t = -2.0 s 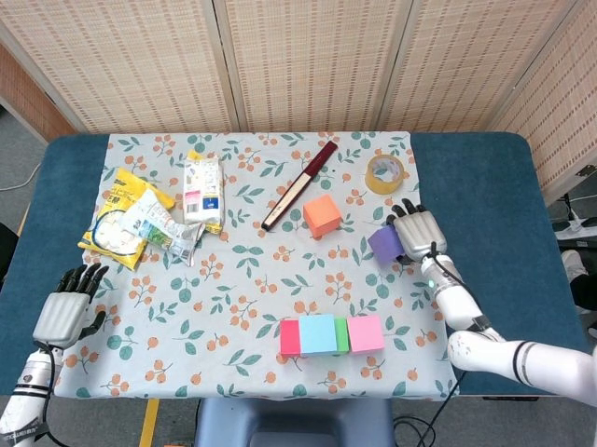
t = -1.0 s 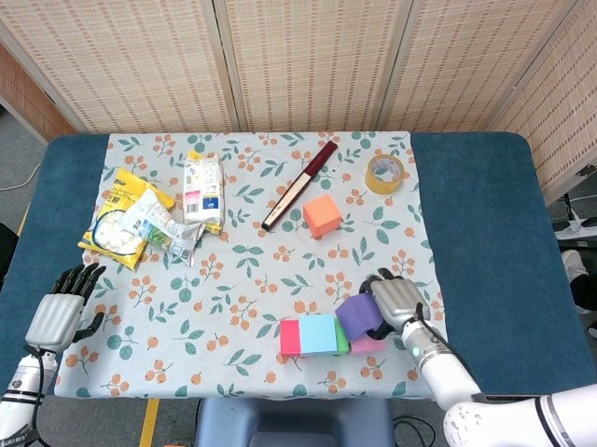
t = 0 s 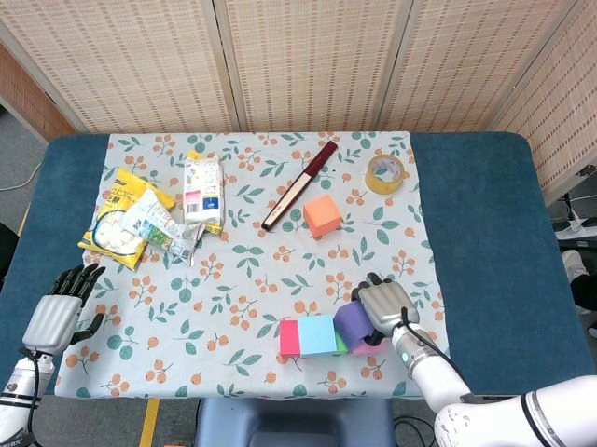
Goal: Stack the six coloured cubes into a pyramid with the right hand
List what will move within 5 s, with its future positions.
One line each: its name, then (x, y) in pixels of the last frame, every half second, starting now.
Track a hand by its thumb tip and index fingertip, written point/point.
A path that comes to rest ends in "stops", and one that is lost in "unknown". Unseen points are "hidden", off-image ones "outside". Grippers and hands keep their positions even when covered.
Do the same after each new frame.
purple cube: (355, 324) (359, 331) (369, 342) (367, 341) (360, 332) (356, 330) stops
right robot hand: (366, 340)/(354, 296) (373, 345)/(355, 303) (384, 358)/(363, 315) (382, 356)/(361, 313) (373, 346)/(356, 305) (368, 346)/(352, 304) (366, 339)/(344, 291) (383, 340)/(359, 294) (405, 348)/(381, 304) (407, 357)/(386, 315) (399, 369)/(379, 326)

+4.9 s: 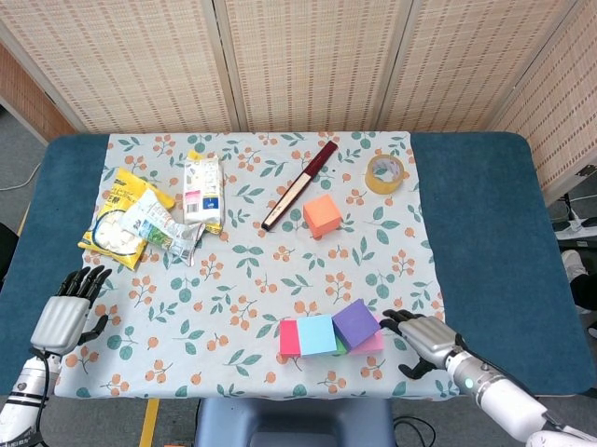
orange cube: (322, 216) (322, 216) (322, 216) (322, 216) (322, 216) (322, 216) (322, 216) (322, 216) (314, 213) (318, 221) (336, 253)
left robot hand: (105, 316)/(111, 270) (105, 316)/(110, 270) (104, 316)/(109, 269) (104, 316)/(109, 269) (108, 318)/(114, 272) (103, 311)/(107, 266) (98, 306)/(101, 261) (95, 305)/(97, 260) (94, 306)/(96, 260) (98, 309)/(102, 264) (104, 312)/(110, 267)
right robot hand: (399, 367)/(380, 324) (396, 376)/(376, 332) (393, 381)/(371, 337) (397, 381)/(373, 339) (421, 337)/(401, 292) (380, 262)/(356, 216) (351, 233)/(331, 188) (337, 232)/(321, 187) (326, 228)/(313, 188) (330, 235)/(318, 196) (351, 267)/(334, 225)

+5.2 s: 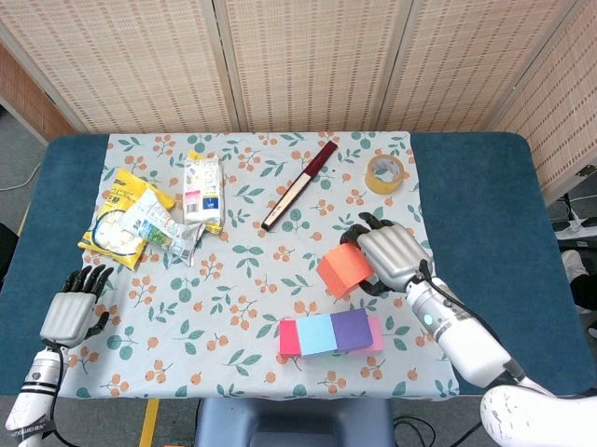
orange cube: (344, 270) (341, 299) (343, 312) (349, 301) (352, 313) (356, 329) (350, 329) (342, 329) stops
right robot hand: (361, 284)/(341, 240) (358, 311)/(334, 269) (363, 321)/(332, 283) (371, 306)/(335, 275) (377, 313)/(334, 297) (380, 325)/(334, 318) (374, 326)/(329, 320) (365, 325)/(320, 319) (366, 325)/(321, 319) (365, 324)/(321, 318) (365, 325)/(316, 320)

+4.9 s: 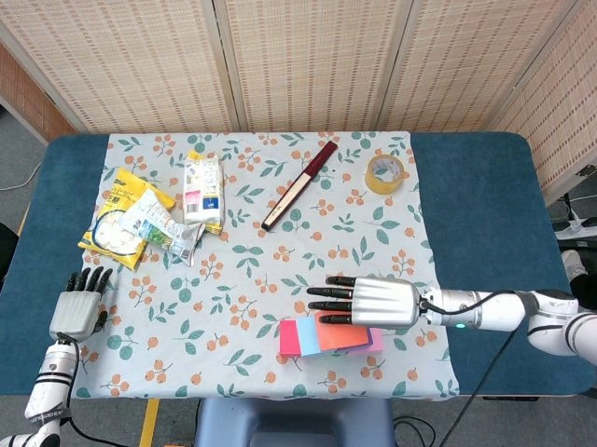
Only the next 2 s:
left robot hand: (105, 312)/(112, 269) (104, 311)/(111, 269) (104, 308)/(109, 265) (101, 298)/(104, 254) (91, 300)/(91, 254)
right robot hand: (365, 325)/(319, 319) (364, 327)/(304, 320) (376, 312)/(322, 294) (428, 286)/(407, 232) (522, 329)/(536, 264)

